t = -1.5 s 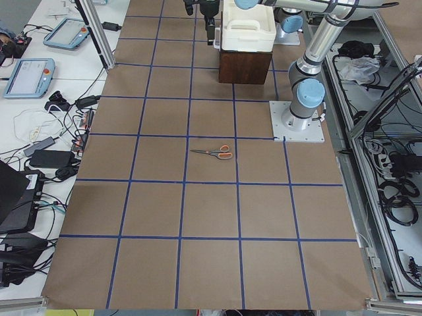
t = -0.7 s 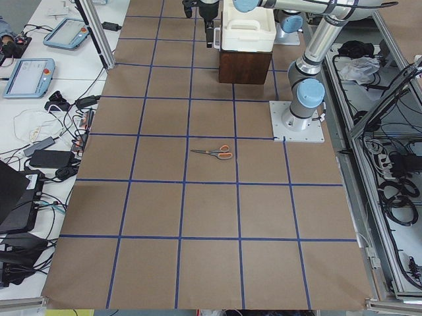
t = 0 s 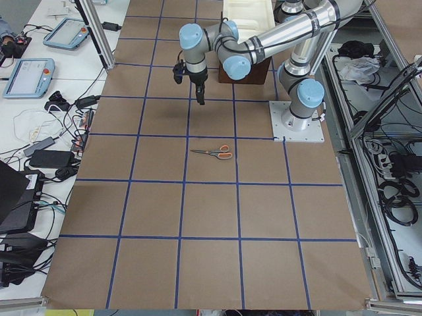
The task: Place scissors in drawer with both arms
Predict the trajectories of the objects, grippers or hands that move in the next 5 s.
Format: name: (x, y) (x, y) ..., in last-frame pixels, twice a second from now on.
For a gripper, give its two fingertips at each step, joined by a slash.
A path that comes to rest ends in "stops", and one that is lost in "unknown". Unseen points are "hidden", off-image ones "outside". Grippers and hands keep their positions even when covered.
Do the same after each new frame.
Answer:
orange-handled scissors: (214, 153) (214, 153) (214, 153) (214, 153) (214, 153) (214, 153) (214, 153) (213, 152) (211, 151) (211, 135) (212, 98)
robot's left gripper: (203, 106)/(203, 91) (208, 140)/(207, 126) (207, 158)/(207, 144) (210, 159)/(210, 145) (213, 159)/(213, 147) (213, 159)/(213, 147) (213, 158)/(213, 147) (213, 156)/(213, 150) (212, 155)/(212, 150) (205, 148)/(206, 143) (203, 108)/(205, 103)
robot's right gripper: outside (182, 7)/(196, 3) (188, 24)/(204, 21) (194, 34)/(209, 30) (197, 38)/(212, 34) (200, 40)/(214, 35) (200, 42)/(215, 37) (202, 43)/(216, 38) (203, 44)/(217, 38) stops

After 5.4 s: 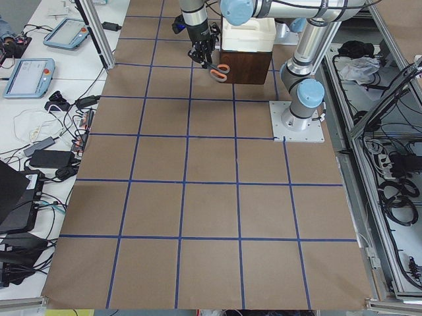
orange-handled scissors: (214, 68) (209, 63) (205, 58) stops
wooden drawer with white handle: (234, 42) (233, 42) (232, 42) (228, 42) (223, 42) (219, 42) (215, 42) (211, 42) (208, 42) (205, 42) (203, 42)
robot's left gripper: (206, 68)/(210, 64) (204, 55)/(210, 53) (200, 57)/(206, 56) stops
robot's right gripper: (204, 47)/(218, 41) (202, 49)/(216, 43) (197, 48)/(211, 43) (192, 48)/(207, 42) (187, 49)/(202, 44) (184, 47)/(198, 42) (180, 46)/(194, 41) (177, 46)/(191, 41) (175, 47)/(190, 42) (173, 45)/(187, 41) (171, 45)/(185, 41)

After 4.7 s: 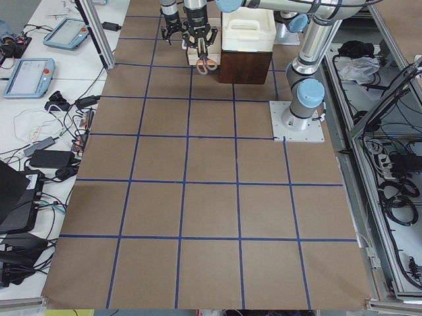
orange-handled scissors: (205, 58) (205, 58) (205, 58) (202, 56) (201, 53) (204, 48) (207, 42) (209, 39) (209, 41) (209, 43) (208, 45)
robot's left gripper: (200, 57)/(207, 56) (200, 57)/(207, 56) (200, 57)/(207, 56) (198, 57)/(205, 56) (195, 52)/(202, 51) (198, 44)/(203, 44) (202, 38)/(207, 38) (206, 37)/(211, 36) (207, 38)/(212, 37) (206, 38)/(213, 37) (201, 32)/(216, 30)
robot's right gripper: (171, 45)/(186, 40) (170, 46)/(184, 41) (171, 38)/(186, 33) (174, 16)/(187, 9) (173, 2)/outside outside outside outside stops

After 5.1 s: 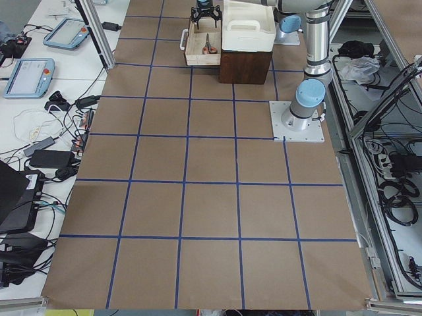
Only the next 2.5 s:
robot's left gripper: (199, 29)/(215, 27) (187, 20)/(203, 18) (190, 25)/(198, 16) (201, 34)/(203, 22) (204, 34)/(204, 21) (200, 37)/(201, 24)

